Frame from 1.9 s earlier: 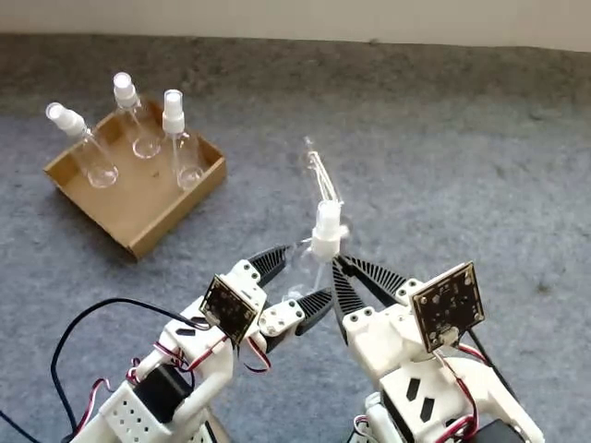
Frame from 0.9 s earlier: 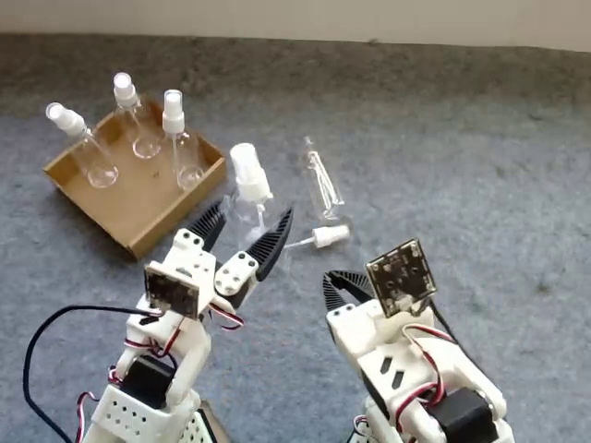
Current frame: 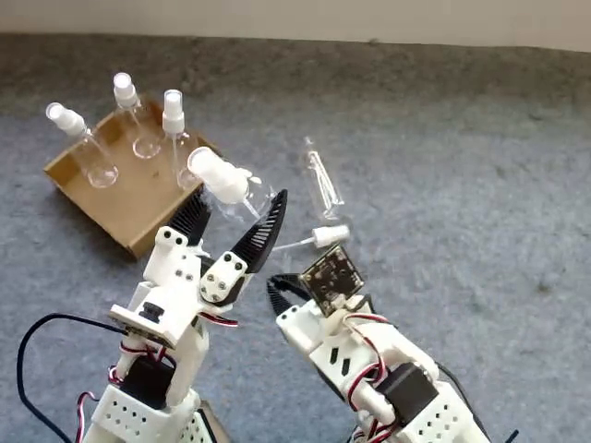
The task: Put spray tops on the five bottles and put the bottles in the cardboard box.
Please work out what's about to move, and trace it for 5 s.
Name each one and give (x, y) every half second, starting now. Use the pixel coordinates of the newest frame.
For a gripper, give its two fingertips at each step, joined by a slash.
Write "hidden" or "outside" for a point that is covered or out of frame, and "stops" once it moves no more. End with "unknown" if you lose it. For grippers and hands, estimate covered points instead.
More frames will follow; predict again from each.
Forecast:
clear bottle with white spray top: (236, 188) (260, 198) (269, 201) (269, 213) (270, 213) (209, 203) (149, 193) (113, 182) (115, 169) (117, 156) (122, 151)
left gripper: (204, 183)/(285, 189) (231, 191)/(305, 204) (240, 193)/(311, 209) (236, 202)/(309, 215) (238, 202)/(311, 215) (180, 196)/(249, 199) (122, 189)/(187, 182) (89, 182)/(150, 170) (93, 173)/(150, 162) (96, 164)/(151, 155) (103, 160)/(154, 151)
right gripper: (268, 281)/(272, 276) (251, 278)/(259, 272) (252, 274)/(260, 269) (293, 251)/(299, 247) stops

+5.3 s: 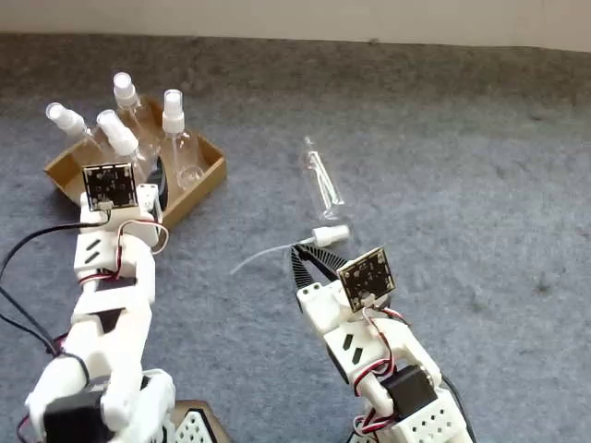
clear bottle with white spray top: (129, 155) (115, 153) (119, 152) (119, 146) (118, 143) (121, 144) (129, 141) (133, 141) stops
left gripper: (111, 162)/(159, 155) (101, 160)/(146, 148) (104, 157)/(147, 146) (104, 150)/(148, 138) (103, 146)/(145, 135) (106, 148)/(148, 137) (113, 144)/(156, 135) (116, 144)/(159, 135) (116, 145)/(159, 136) (116, 147)/(160, 138) (114, 150)/(160, 140)

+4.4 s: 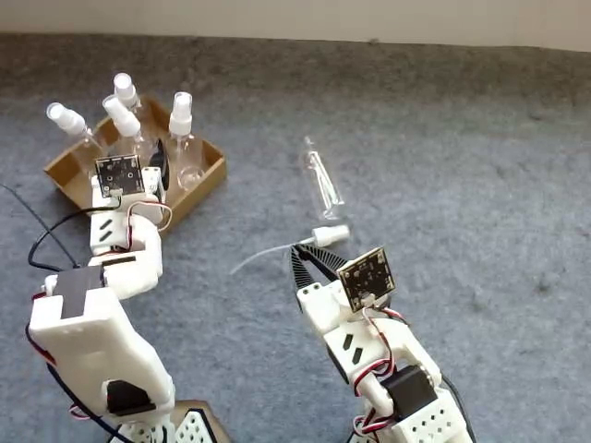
clear bottle with white spray top: (135, 143) (134, 145) (134, 146) (134, 147) (132, 149) (130, 149) (129, 154) (133, 160) stops
left gripper: (116, 147)/(160, 138) (114, 149)/(160, 139) (112, 151)/(160, 140) (111, 152)/(161, 141) (110, 156)/(160, 145) (108, 164)/(163, 155) (108, 171)/(163, 163) (111, 181)/(164, 171) (114, 201)/(169, 195) (118, 216)/(183, 212) (122, 231)/(198, 229)
right gripper: (292, 246)/(296, 244) (292, 246)/(296, 244) (292, 246)/(296, 244) (292, 246)/(296, 244) (292, 246)/(296, 244) (292, 246)/(296, 244) (292, 246)/(296, 244) (292, 247)/(296, 244) (299, 245)/(303, 242) (332, 230)/(337, 227) (366, 214)/(371, 212)

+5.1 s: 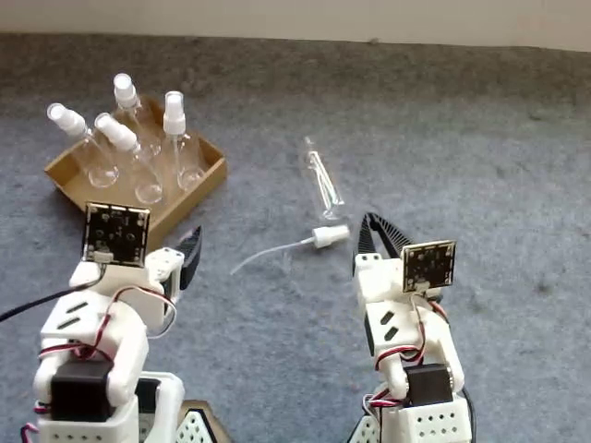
clear plastic bottle: (321, 181) (321, 181) (321, 181) (321, 181) (311, 176) (302, 148) (303, 139) (278, 185) (240, 255) (215, 302) (211, 322)
left gripper: (118, 227)/(201, 225) (198, 211)/(275, 217) (270, 186)/(341, 195) (295, 180)/(368, 184) (295, 176)/(336, 177) (288, 153)/(325, 162) (288, 145)/(327, 156) (262, 182)/(301, 202) (224, 251)/(256, 278) (198, 298)/(221, 326) (190, 316)/(206, 348)

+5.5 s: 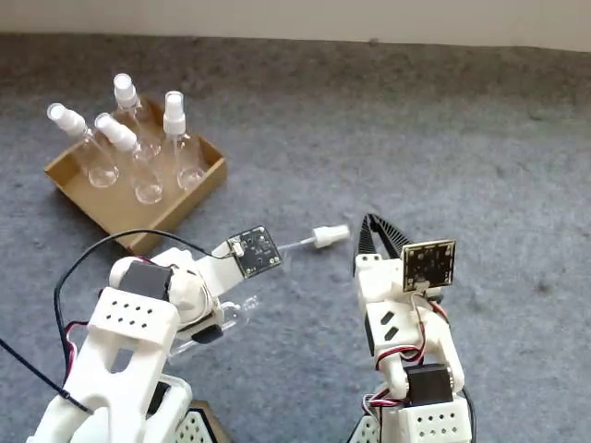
clear plastic bottle: (210, 328) (213, 336) (211, 330) (215, 301) (218, 273) (218, 255) (215, 243) (213, 239) stops
white spray top with tube: (316, 241) (316, 241) (316, 241) (316, 241) (316, 241) (316, 241) (316, 241) (316, 241) (316, 241) (318, 240) (331, 233)
left gripper: (194, 313)/(207, 342) (209, 320)/(228, 355) (210, 317)/(231, 348) (208, 287)/(240, 313) (206, 257)/(249, 279) (203, 238)/(251, 256) (199, 227)/(248, 241) (198, 221)/(248, 233) (198, 219)/(249, 230) stops
right gripper: (366, 215)/(371, 213) (366, 215)/(371, 213) (366, 215)/(371, 213) (360, 225)/(365, 223) (354, 235)/(360, 233) (352, 240)/(362, 242) (351, 240)/(368, 250) (344, 237)/(362, 251) (332, 232)/(345, 249) (325, 225)/(336, 244) (338, 213)/(355, 232)

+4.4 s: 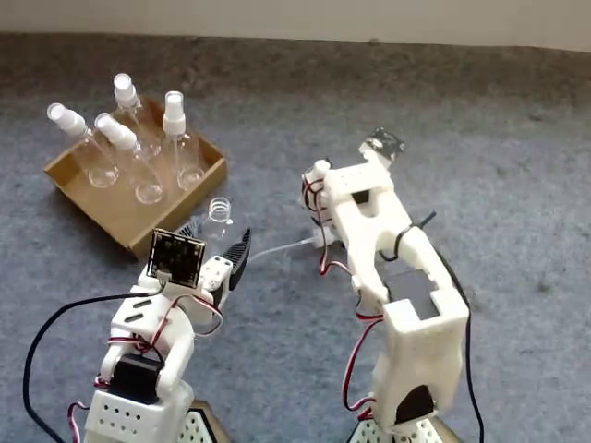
clear plastic bottle: (211, 238) (211, 238) (227, 248) (260, 270) (278, 278) (294, 279) (310, 281) (319, 281) (316, 286) (311, 292) (311, 292)
white spray top with tube: (316, 241) (329, 235) (343, 215) (365, 187) (385, 179) (391, 185) (406, 198) (406, 198) (396, 183) (398, 186) (390, 207)
left gripper: (198, 217)/(249, 228) (198, 217)/(250, 228) (216, 227)/(268, 241) (254, 245)/(302, 266) (271, 252)/(318, 278) (287, 253)/(334, 284) (307, 252)/(352, 290) (319, 251)/(363, 293) (314, 256)/(361, 297) (307, 263)/(357, 302) (307, 263)/(357, 302)
right gripper: (322, 227)/(332, 246) (336, 215)/(351, 234) (346, 190)/(370, 206) (356, 155)/(386, 166) (376, 145)/(408, 149) (382, 144)/(416, 146) (397, 160)/(435, 164) (397, 166)/(436, 172) (389, 156)/(428, 163) (394, 157)/(434, 166) (387, 175)/(424, 183)

